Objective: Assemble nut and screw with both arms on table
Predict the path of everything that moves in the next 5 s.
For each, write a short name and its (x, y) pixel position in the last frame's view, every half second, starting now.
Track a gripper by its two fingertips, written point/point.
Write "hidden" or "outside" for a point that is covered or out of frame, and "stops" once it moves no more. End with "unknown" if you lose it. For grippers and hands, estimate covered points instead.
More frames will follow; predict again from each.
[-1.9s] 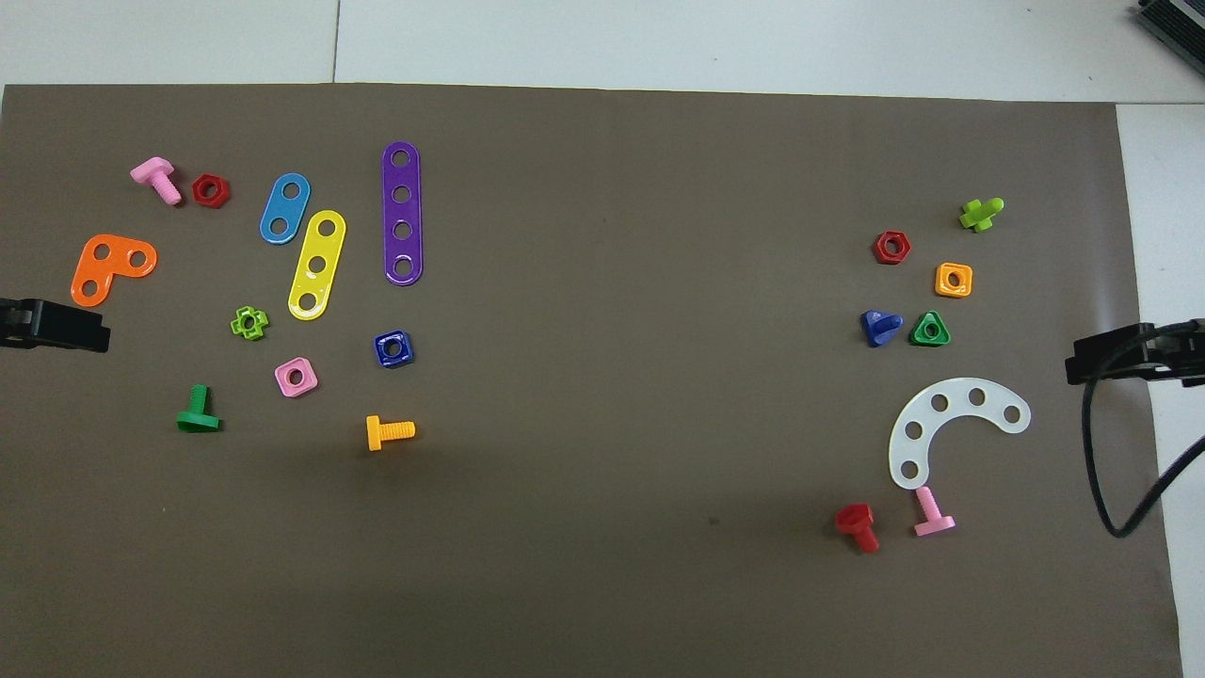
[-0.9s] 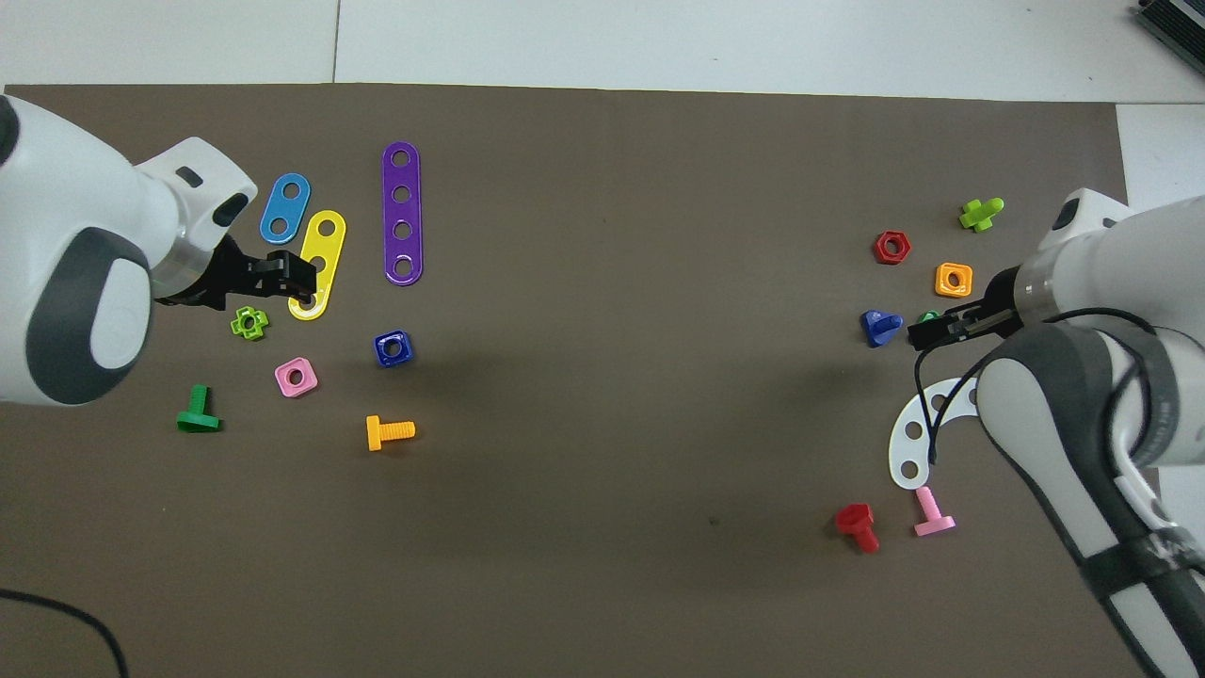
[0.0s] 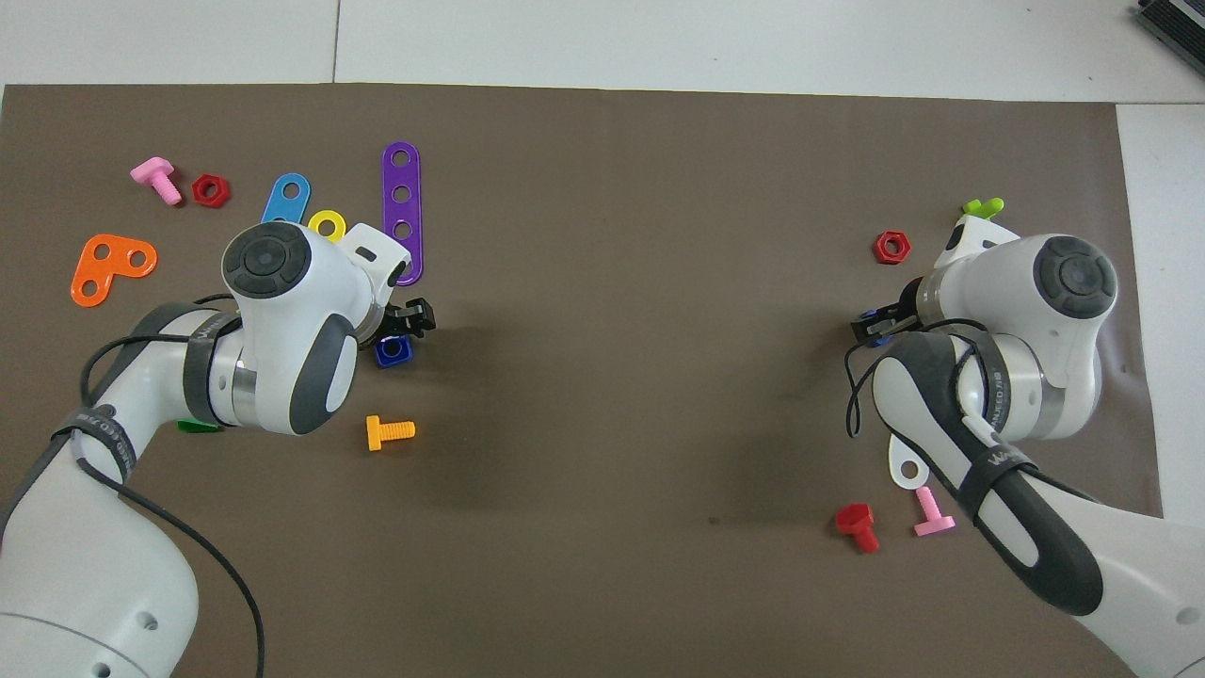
blue square nut: (394, 348) (394, 348) (394, 348) (382, 314) (369, 279) (359, 247) (371, 241) (421, 246) (499, 272) (528, 292) (537, 303)
blue triangular-head screw: (879, 328) (879, 328) (868, 306) hidden hidden hidden hidden hidden (544, 320) stops
robot's left gripper: (418, 326)/(362, 339) (416, 339)/(370, 349) (408, 342)/(377, 350) (400, 289)/(367, 297) (367, 249)/(334, 258) (377, 239)/(344, 249) (389, 238)/(357, 249) (435, 236)/(402, 246) (528, 270)/(495, 277) (542, 286)/(509, 292) (553, 301)/(520, 305)
robot's right gripper: (901, 308)/(861, 325) (888, 315)/(874, 320) (877, 294)/(863, 298) (691, 281)/(675, 280) (550, 305)/(536, 303) (545, 305)/(532, 303) (557, 312)/(534, 309) (654, 263)/(578, 246) (938, 236)/(844, 221) (1174, 307)/(1065, 294) outside/(1104, 376)

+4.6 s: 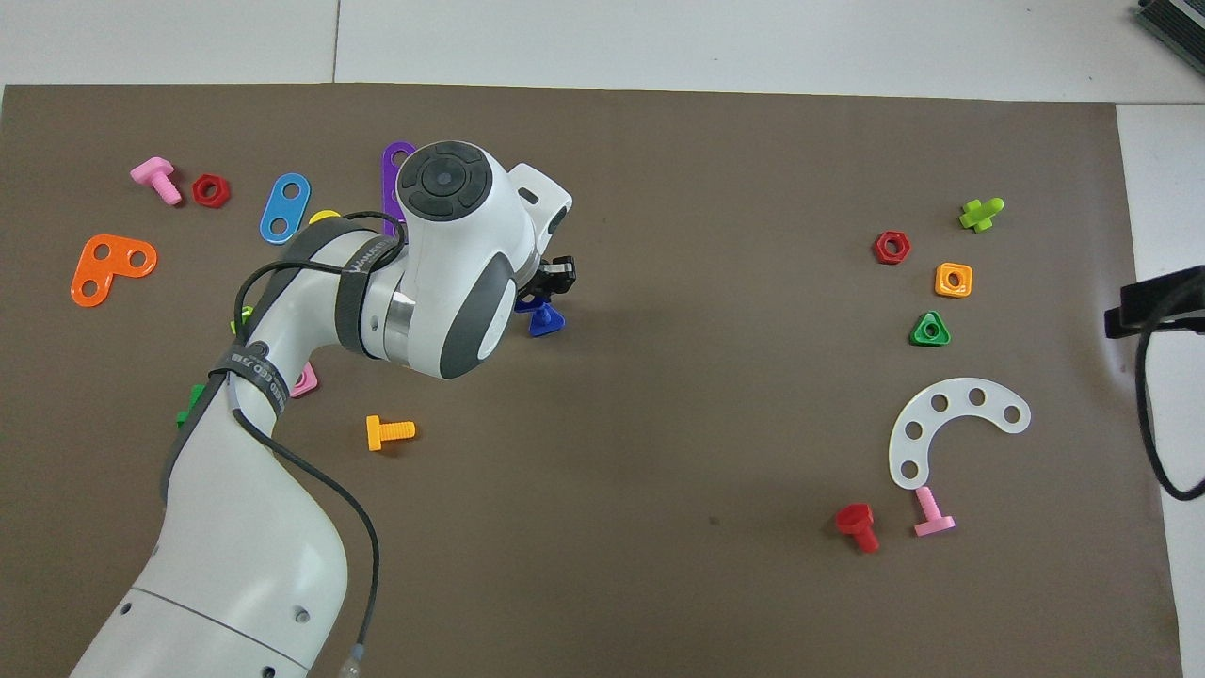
blue square nut: (531, 296) (539, 306) (542, 311) (534, 306) (529, 302) (534, 303) (538, 312) (539, 320) stops
robot's left gripper: (545, 290)/(512, 295) (554, 302)/(521, 306) (557, 305)/(524, 309) (550, 301)/(518, 307) (547, 297)/(514, 303) (552, 299)/(519, 305) (555, 306)/(522, 312) (553, 317)/(521, 323) (560, 309)/(513, 318) (509, 248)/(441, 265) (274, 230)/(201, 234)
robot's right gripper: outside/(1114, 322) outside/(1098, 380) outside/(1108, 359) outside/(1097, 363) stops

